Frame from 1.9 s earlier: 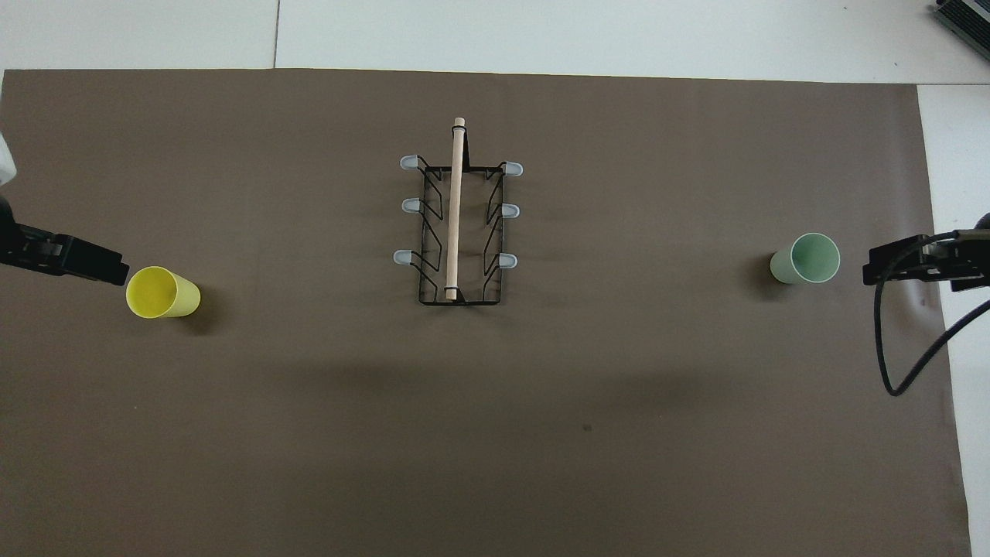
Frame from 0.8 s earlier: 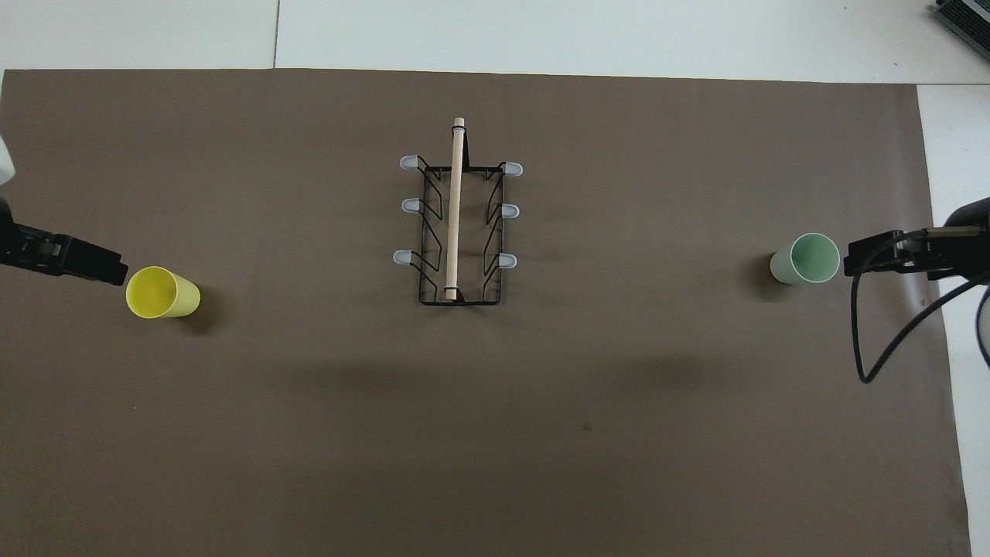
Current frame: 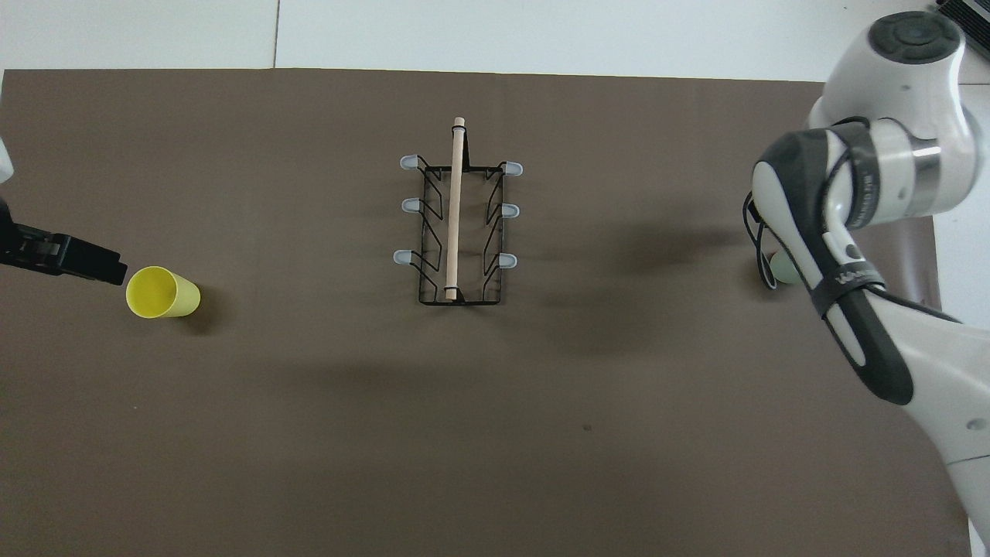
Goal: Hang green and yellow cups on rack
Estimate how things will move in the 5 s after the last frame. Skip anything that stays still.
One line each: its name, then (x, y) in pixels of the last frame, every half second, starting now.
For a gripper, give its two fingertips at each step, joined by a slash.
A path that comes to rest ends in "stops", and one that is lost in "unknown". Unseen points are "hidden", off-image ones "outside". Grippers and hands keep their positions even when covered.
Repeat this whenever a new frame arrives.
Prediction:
yellow cup: (162, 292) (162, 292) (162, 292) (162, 292) (162, 292) (162, 292) (162, 292) (162, 292) (162, 292) (165, 292) (178, 280)
green cup: (806, 258) (806, 258) (806, 258) (812, 261) (814, 263) (818, 263) (823, 265) (806, 249) (744, 202) (691, 174) (650, 145)
robot's left gripper: (116, 273)/(33, 259) (114, 272)/(31, 258) (112, 266)/(29, 252) (87, 258)/(5, 251) (81, 232)/(11, 240) (73, 190)/(28, 229) (59, 167)/(38, 223) (78, 211)/(66, 267) (115, 243)/(109, 298) (151, 260)/(157, 312) (175, 255)/(183, 306)
robot's right gripper: (821, 197)/(765, 222) (792, 211)/(765, 259) (781, 218)/(778, 270) (789, 229)/(795, 281) (797, 240)/(803, 292) (816, 241)/(821, 292) (823, 244)/(824, 283) (805, 225)/(789, 264) (766, 197)/(736, 233) (698, 174)/(667, 208) (654, 138)/(625, 176)

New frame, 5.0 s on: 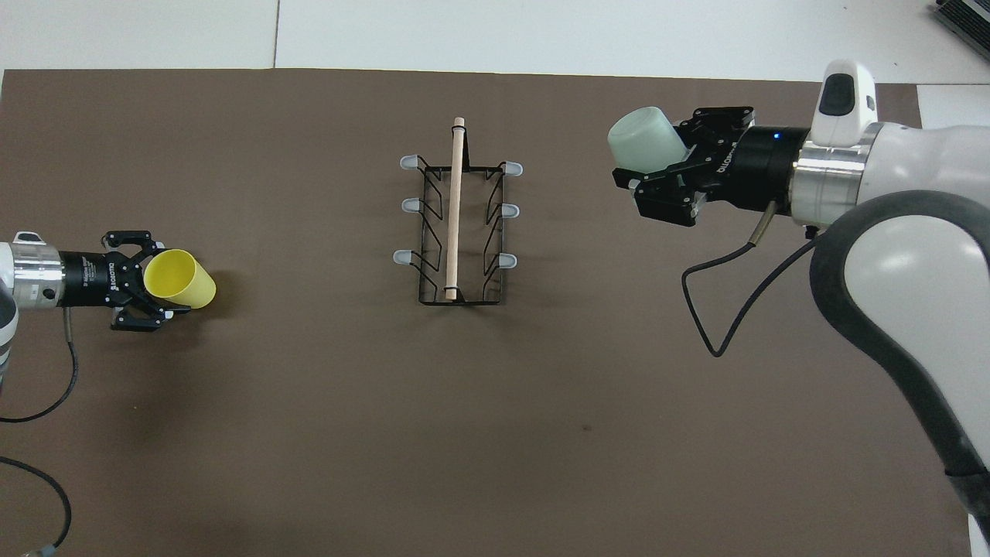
yellow cup: (179, 278) (194, 272) (204, 259) (242, 231) (319, 226) (361, 209) (341, 203) (365, 221) (391, 245) (403, 256) (407, 261)
green cup: (647, 142) (604, 175) (548, 217) (516, 244) (508, 255) (512, 257) (504, 269) stops
robot's left gripper: (177, 254)/(185, 306) (198, 257)/(203, 303) (215, 247)/(218, 285) (243, 205)/(237, 248) (311, 194)/(286, 231) (355, 176)/(322, 209) (352, 178)/(314, 209) (377, 196)/(337, 225) (398, 215)/(359, 242) (420, 237)/(368, 280) (363, 213)/(301, 252)
robot's right gripper: (647, 138)/(618, 176) (606, 149)/(574, 186) (545, 199)/(512, 234) (514, 224)/(483, 258) (507, 231)/(478, 268) (511, 230)/(482, 265) (520, 230)/(481, 277) (562, 213)/(518, 260) (662, 168)/(617, 220) (741, 154)/(708, 215) (781, 164)/(752, 225)

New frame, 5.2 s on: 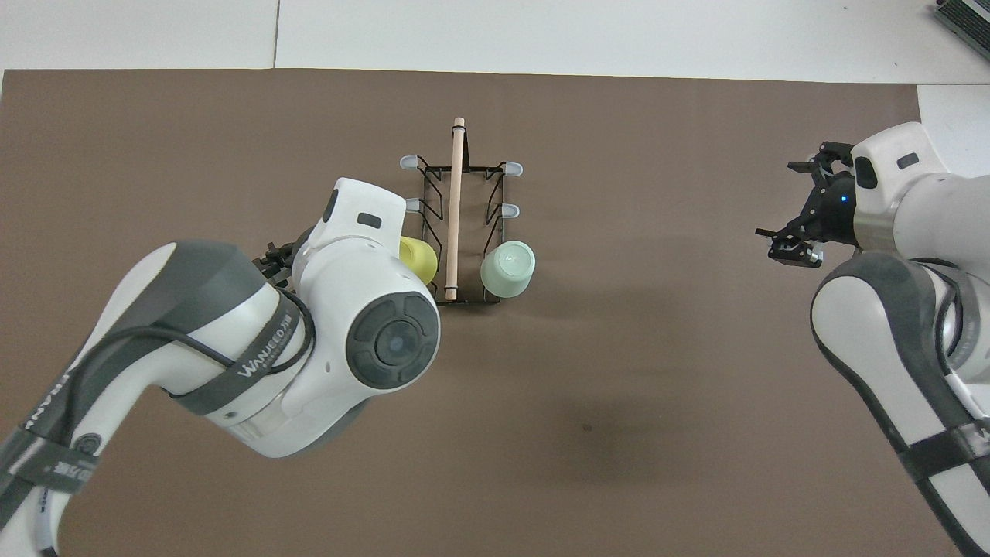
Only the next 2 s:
robot's left gripper: (342, 215)/(277, 248) (278, 230)/(205, 243) (185, 240)/(114, 244) (125, 233)/(42, 226) (138, 258)/(53, 243)
robot's right gripper: (794, 169)/(763, 230) (845, 199)/(791, 245) (873, 237)/(794, 248) (965, 265)/(882, 258) (963, 282)/(880, 275)

